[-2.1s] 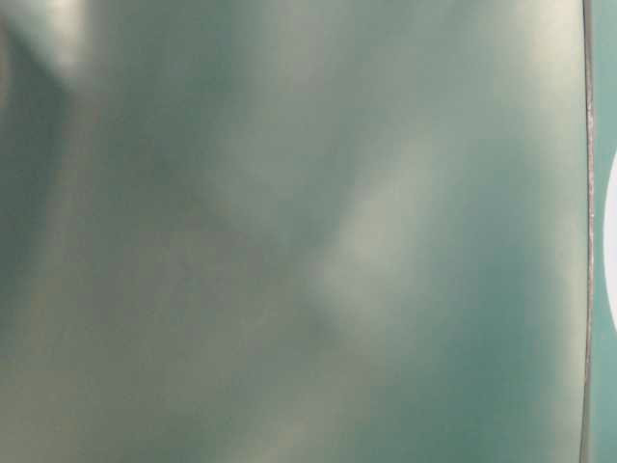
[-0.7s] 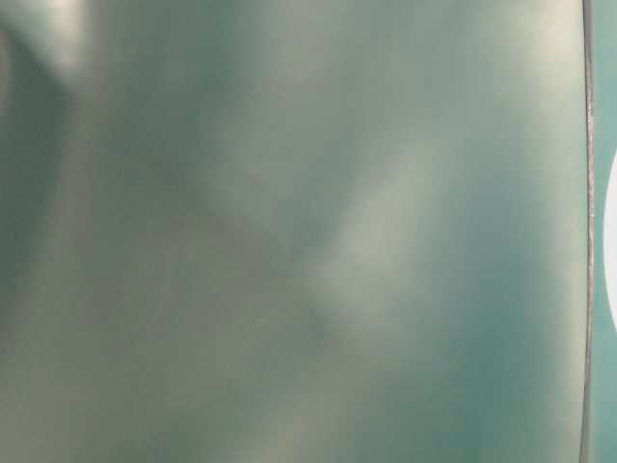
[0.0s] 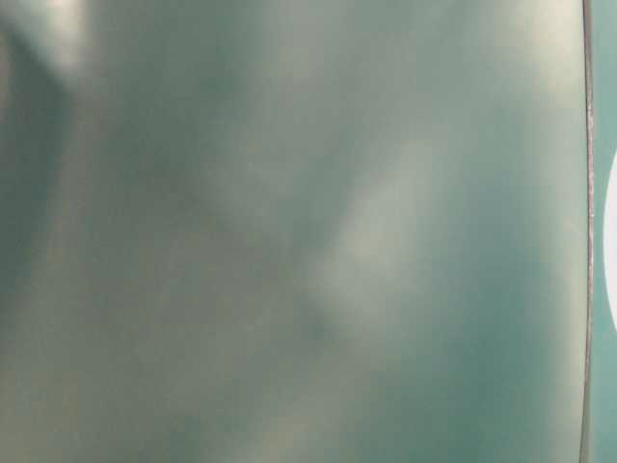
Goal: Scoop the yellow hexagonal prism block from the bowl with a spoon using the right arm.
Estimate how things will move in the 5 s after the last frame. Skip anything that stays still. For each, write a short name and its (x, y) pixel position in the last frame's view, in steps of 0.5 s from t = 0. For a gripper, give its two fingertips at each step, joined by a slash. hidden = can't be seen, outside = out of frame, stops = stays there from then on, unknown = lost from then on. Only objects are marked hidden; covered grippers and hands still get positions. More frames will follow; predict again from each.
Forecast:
red plastic spoon: hidden hidden hidden hidden hidden (566, 69) (572, 80) (581, 87) (590, 88) (597, 106) (602, 150)
robot's right gripper: outside outside outside outside outside outside (501, 51)/(509, 59) (551, 89)/(551, 93) (588, 93)/(583, 92) outside/(613, 118) outside

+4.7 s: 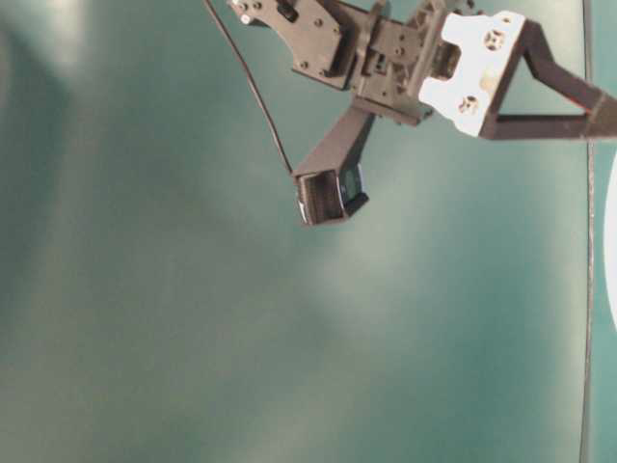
red plastic spoon: (600, 117) (604, 170) (603, 213) (590, 219) (583, 220) (565, 174) (545, 110) (551, 98) hidden hidden (593, 151)
robot's right gripper: outside (615, 202)/(607, 189) (592, 231)/(585, 216) (553, 230)/(550, 215) (546, 220)/(544, 206) (509, 184)/(512, 174) (490, 81)/(502, 75) (498, 80)/(507, 75) (544, 118)/(543, 109) (612, 135)/(603, 123) outside

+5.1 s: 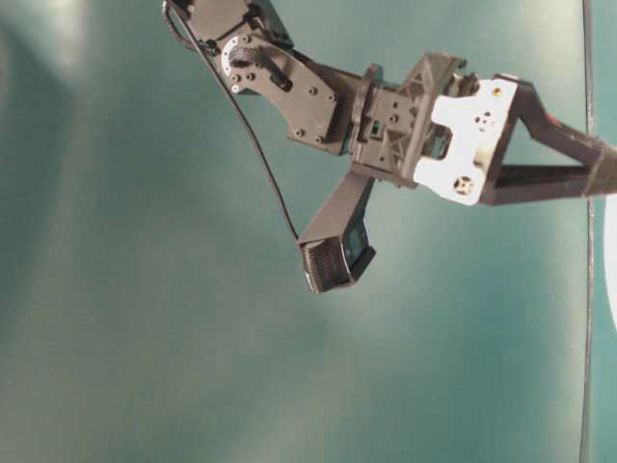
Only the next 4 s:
red plastic spoon: (593, 151) (590, 191) (598, 229) (601, 231) (598, 234) (533, 243) (478, 224) (427, 196) (376, 168)
yellow hexagonal prism block: hidden hidden hidden hidden hidden (523, 305) (481, 283) (424, 253) (368, 224)
white bowl: (611, 239) (609, 223) (607, 215) (608, 215) (610, 225) (611, 238) stops
robot's right gripper: outside (611, 240)/(601, 220) (597, 260)/(589, 239) (597, 260)/(590, 239) (583, 255)/(577, 235) (505, 226)/(509, 212) (389, 149)/(406, 146) (320, 100)/(345, 104) (320, 100)/(345, 104)

